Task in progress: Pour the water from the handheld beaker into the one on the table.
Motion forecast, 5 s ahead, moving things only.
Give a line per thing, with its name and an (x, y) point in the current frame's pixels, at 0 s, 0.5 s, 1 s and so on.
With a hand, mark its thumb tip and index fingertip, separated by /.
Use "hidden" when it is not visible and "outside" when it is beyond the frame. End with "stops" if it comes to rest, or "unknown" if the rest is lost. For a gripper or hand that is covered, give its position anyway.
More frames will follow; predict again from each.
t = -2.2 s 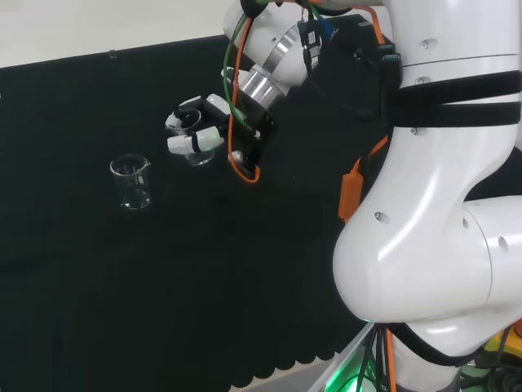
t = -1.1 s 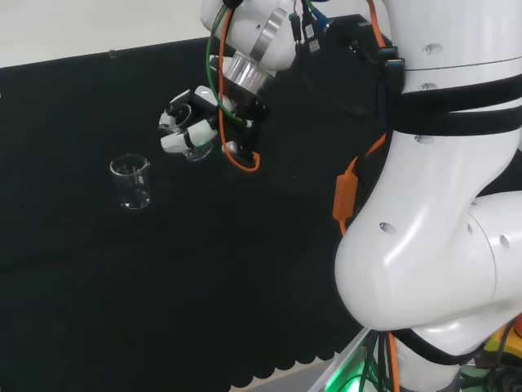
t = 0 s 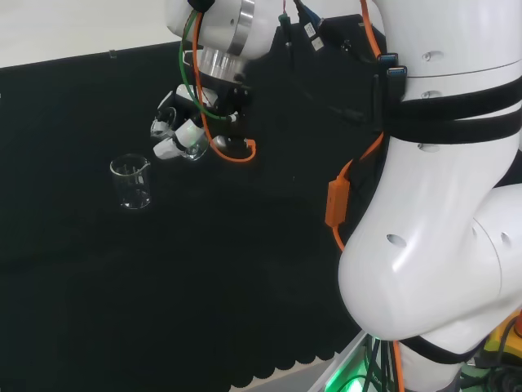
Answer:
clear glass beaker: (179, 134) (175, 135) (169, 139) (165, 140) (163, 141) (161, 142) stops
five-fingered robot hand: (157, 152)/(156, 130) (153, 154)/(153, 131) (148, 160)/(148, 136) (144, 163)/(144, 137) (144, 165)/(142, 139) (144, 167)/(141, 141) (144, 171)/(140, 144) stops

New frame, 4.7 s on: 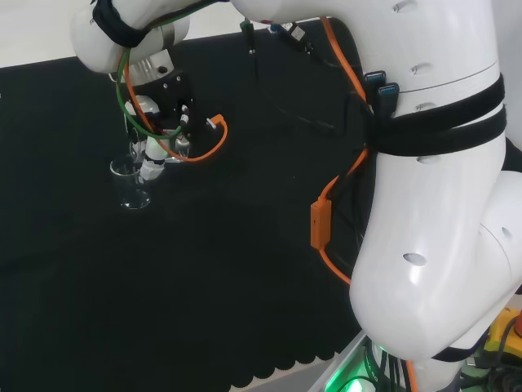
clear glass beaker: (159, 145) (159, 141) (158, 141) (157, 141) (156, 140) (154, 140) (152, 140) stops

